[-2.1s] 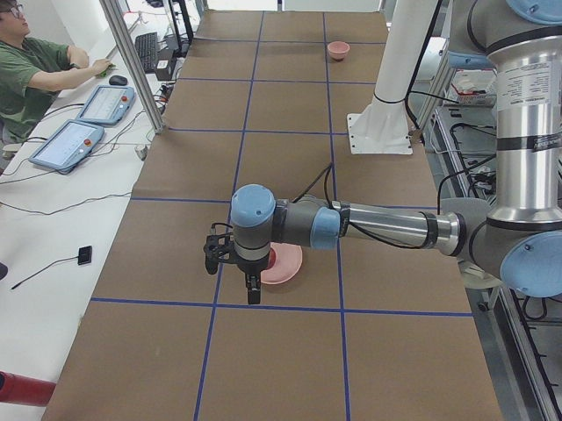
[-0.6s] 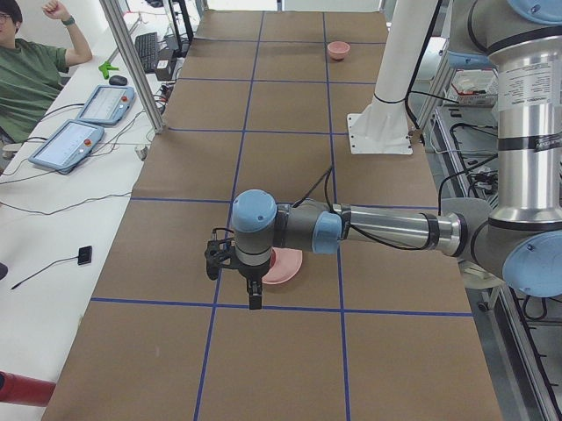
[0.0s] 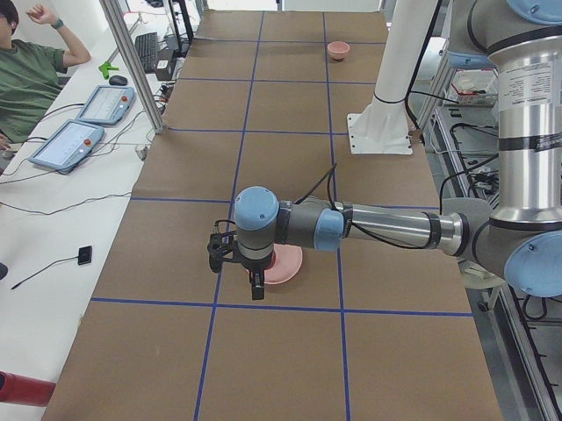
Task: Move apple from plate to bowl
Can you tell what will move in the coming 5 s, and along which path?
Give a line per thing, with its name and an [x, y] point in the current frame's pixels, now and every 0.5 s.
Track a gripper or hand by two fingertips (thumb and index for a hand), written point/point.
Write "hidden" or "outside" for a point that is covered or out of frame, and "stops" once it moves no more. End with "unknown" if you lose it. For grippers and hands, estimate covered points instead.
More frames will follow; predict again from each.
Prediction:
human hand (with wristwatch) on the right: [29, 17]/[27, 11] [21, 21]/[17, 15] [20, 23]/[15, 17] [19, 24]/[15, 17] outside outside outside outside [20, 26]/[15, 20] [21, 17]/[16, 8] [21, 22]/[16, 14]
robot's left gripper: [257, 294]/[256, 263] [254, 289]/[254, 258] [264, 300]/[264, 268] [272, 306]/[273, 274] [270, 301]/[272, 269] [268, 296]/[270, 264] [267, 294]/[269, 262] stops
robot's right gripper: [279, 7]/[280, 0] [279, 9]/[280, 3] [281, 9]/[281, 4] [298, 12]/[296, 6] [316, 21]/[314, 18] [327, 32]/[322, 30] [333, 39]/[327, 38] [335, 44]/[329, 43] [336, 46]/[330, 44] [336, 48]/[330, 47] [336, 50]/[332, 50]

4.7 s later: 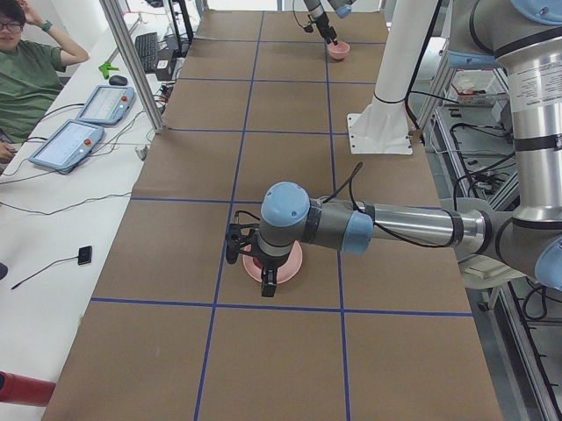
small pink bowl: [338, 50] [337, 51] [321, 50] [303, 49] [279, 50] [256, 61] [256, 85] [256, 108] [257, 120] stops
human hand (with wristwatch) on the right: [21, 13]/[17, 3] [20, 27]/[16, 21] [22, 28]/[17, 22] [24, 28]/[18, 22] [28, 20]/[22, 14] [32, 7]/[25, 0] outside outside outside outside [24, 35]/[19, 30]
robot's right gripper: [337, 49]/[330, 48] [335, 51]/[333, 51] [332, 49]/[332, 49] [311, 47]/[310, 47] [282, 49]/[282, 49] [254, 57]/[254, 57] [249, 90]/[249, 89] [256, 111]/[256, 110] [261, 116]/[261, 115] [260, 119]/[260, 116] [245, 106]/[248, 97]

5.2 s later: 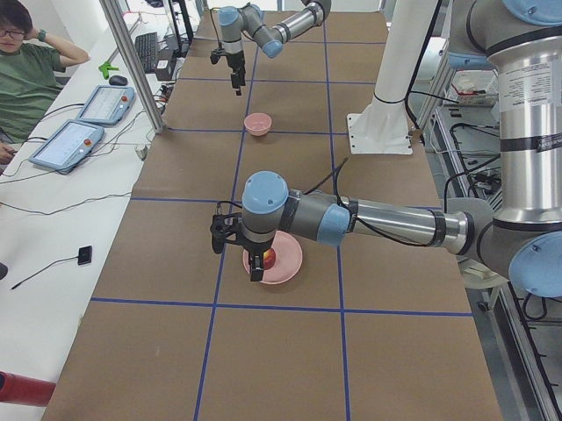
red apple: [264, 257] [264, 257] [264, 257] [264, 257] [264, 257] [264, 257] [266, 255] [275, 248] [267, 196] [256, 137] [254, 118]
human hand (with wristwatch) on the right: [24, 35]/[19, 30] [24, 35]/[19, 29] [24, 34]/[19, 29] [22, 34]/[18, 28] [20, 33]/[16, 27] [22, 26]/[17, 18] [24, 17]/[19, 7] [24, 17]/[20, 9] outside outside outside
robot's left gripper: [254, 275]/[253, 244] [254, 257]/[253, 231] [256, 257]/[255, 233] [256, 262]/[256, 238] [261, 265]/[261, 242] [260, 269]/[261, 247] [260, 271]/[260, 249] [270, 264]/[270, 245] [262, 210]/[261, 194] [255, 149]/[251, 136] [248, 120]/[244, 108]
robot's right gripper: [240, 97]/[244, 88] [238, 86]/[242, 78] [238, 84]/[242, 76] [238, 84]/[242, 76] [238, 84]/[243, 76] [238, 84]/[243, 76] [238, 84]/[243, 76] [240, 84]/[244, 76] [242, 82]/[246, 74] [246, 76]/[249, 68] [244, 66]/[247, 58]

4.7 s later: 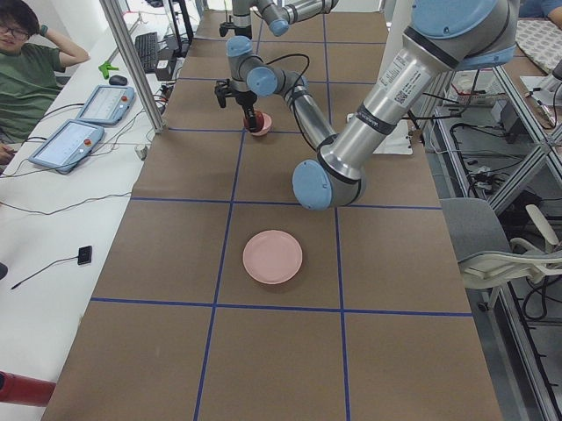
robot's left gripper: [253, 133]/[249, 121] [248, 117]/[245, 106] [257, 124]/[254, 113] [258, 129]/[255, 117] [257, 129]/[254, 117] [253, 123]/[250, 109] [236, 134]/[239, 119] [217, 183]/[225, 166] [202, 252]/[214, 228] [217, 296]/[226, 267] [228, 299]/[234, 269]
robot's right gripper: [245, 72]/[248, 64] [244, 63]/[247, 56] [244, 62]/[246, 55] [244, 62]/[246, 54] [244, 62]/[246, 54] [244, 61]/[246, 53] [244, 52]/[246, 44] [246, 36]/[248, 28] [257, 19]/[258, 10] [270, 10]/[273, 3] [273, 10]/[277, 4]

